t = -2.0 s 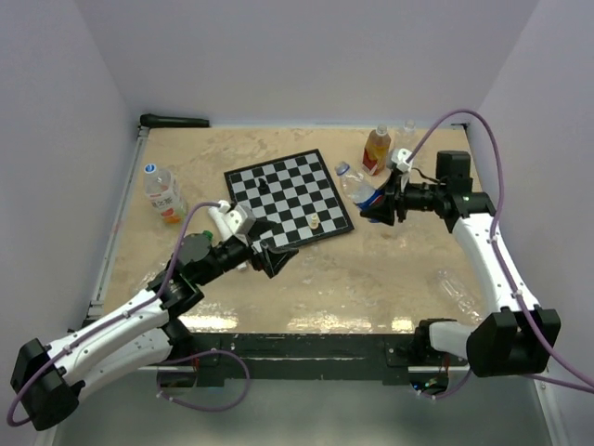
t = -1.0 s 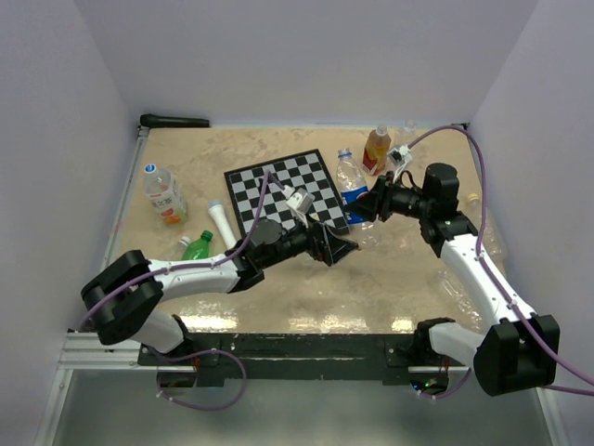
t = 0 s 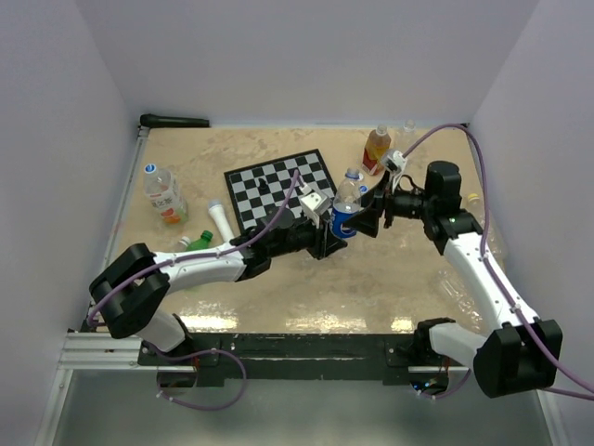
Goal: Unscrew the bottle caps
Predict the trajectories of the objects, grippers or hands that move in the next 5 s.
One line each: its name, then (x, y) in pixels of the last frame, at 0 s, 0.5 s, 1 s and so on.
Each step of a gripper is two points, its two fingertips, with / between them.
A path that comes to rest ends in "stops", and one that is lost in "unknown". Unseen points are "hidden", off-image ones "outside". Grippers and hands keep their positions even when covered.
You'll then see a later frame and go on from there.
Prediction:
clear bottle with blue Pepsi label: (345, 212) (341, 228) (341, 232) (342, 231) (354, 225) (383, 215) (395, 215) (412, 209) (416, 210) stops
robot's left gripper: (341, 238)/(346, 242) (329, 251)/(333, 256) (329, 251)/(332, 257) (328, 251)/(331, 257) (296, 221)/(317, 247) (266, 216)/(290, 244) stops
robot's right gripper: (343, 222)/(352, 203) (346, 230)/(350, 209) (344, 225)/(350, 206) (345, 213)/(348, 206) (367, 204)/(372, 194) (393, 198)/(401, 189) (404, 194)/(414, 186) (419, 191)/(429, 184) stops

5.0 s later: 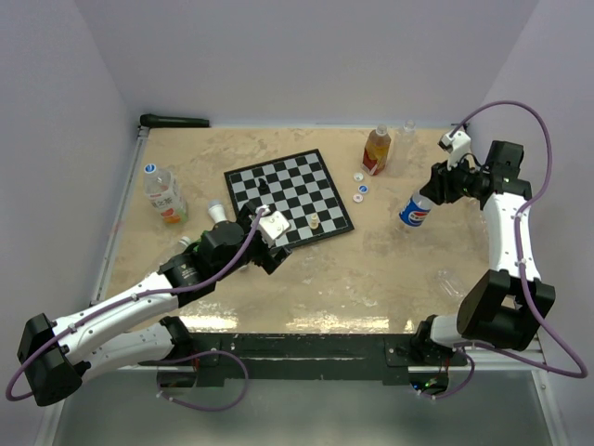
clear bottle with blue Pepsi label: (417, 209) (417, 209) (417, 209) (417, 209) (417, 208) (417, 206) (417, 203) (408, 190) (398, 176) (397, 176) (395, 173)
robot's right gripper: (423, 191)/(433, 184) (423, 190)/(433, 184) (423, 191)/(432, 184) (422, 191)/(432, 184) (422, 190)/(432, 184) (423, 188)/(433, 182) (424, 185)/(433, 178) (408, 167)/(418, 161) (400, 158)/(410, 152) (400, 161)/(410, 153) (394, 168)/(413, 154)

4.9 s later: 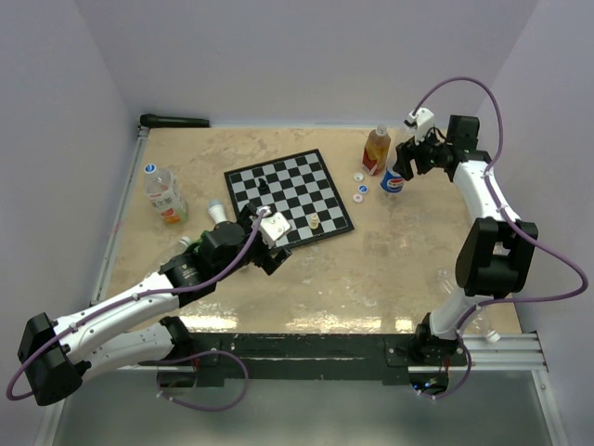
robot's right gripper: (394, 168)/(413, 154) (394, 169)/(414, 153) (396, 165)/(421, 146) (421, 175)/(448, 154) (433, 199)/(461, 177) (441, 220)/(467, 199) (445, 235)/(470, 213) (448, 245)/(473, 224) (450, 251)/(475, 230) (453, 258)/(478, 237) (455, 262)/(479, 241)

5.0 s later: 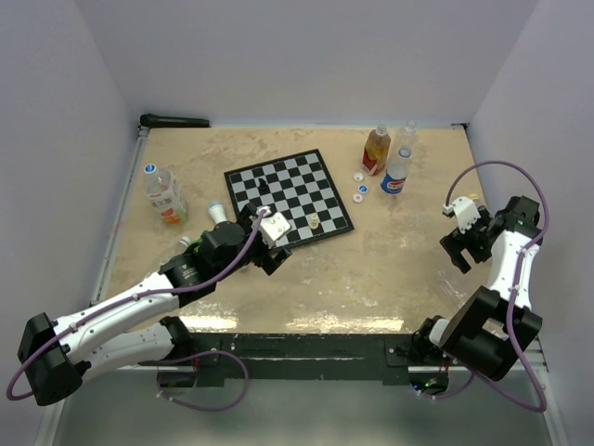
clear bottle with yellow cap: (484, 229) (484, 229) (484, 229) (484, 228) (483, 227) (482, 226) (479, 219) (476, 212) (466, 215) (424, 231) (380, 232)
robot's right gripper: (455, 262)/(479, 241) (455, 267)/(479, 245) (458, 272)/(483, 250) (465, 264)/(491, 243) (474, 236)/(503, 222) (470, 240)/(491, 229) (474, 236)/(486, 230) (480, 225)/(494, 217) (465, 231)/(478, 219) (423, 253)/(430, 238) (381, 253)/(383, 238)

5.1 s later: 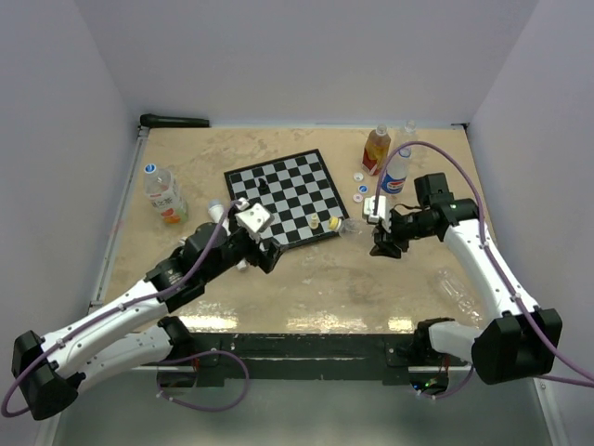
clear bottle with yellow cap: (368, 231) (361, 236) (354, 240) (353, 242) (353, 243) (352, 247) (352, 249) (351, 250) (351, 251) (349, 246) (346, 239)
robot's left gripper: (262, 220)/(287, 245) (273, 236)/(290, 268) (286, 244)/(295, 281) (290, 248)/(297, 286) (294, 249)/(300, 287) (295, 252)/(300, 290) (305, 251)/(309, 287) (313, 241)/(318, 266) (319, 246)/(321, 258) (310, 233)/(317, 238) (301, 229)/(316, 234)
robot's right gripper: (371, 252)/(372, 236) (357, 254)/(357, 239) (356, 260)/(355, 244) (356, 262)/(354, 246) (356, 263)/(353, 247) (356, 267)/(353, 252) (356, 267)/(353, 252) (355, 269)/(351, 253) (355, 269)/(351, 254) (350, 260)/(348, 244) (349, 256)/(348, 241)

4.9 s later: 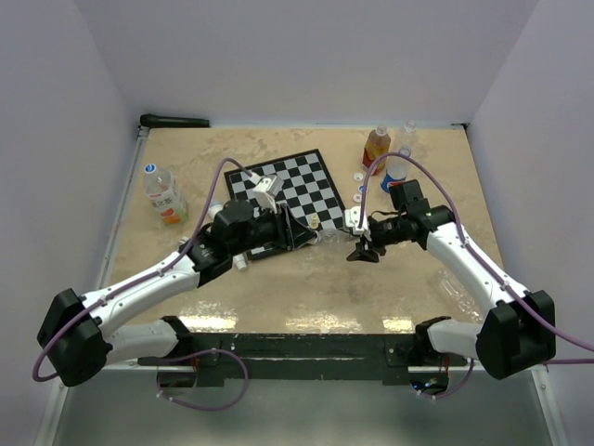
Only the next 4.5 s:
robot's left gripper: (307, 230)/(315, 233) (278, 215)/(299, 242) (285, 228)/(295, 266) (291, 230)/(297, 270) (295, 233)/(298, 272) (307, 239)/(308, 269) (314, 236)/(315, 257) (315, 240)/(316, 251) (314, 241)/(316, 250) (308, 240)/(313, 245)

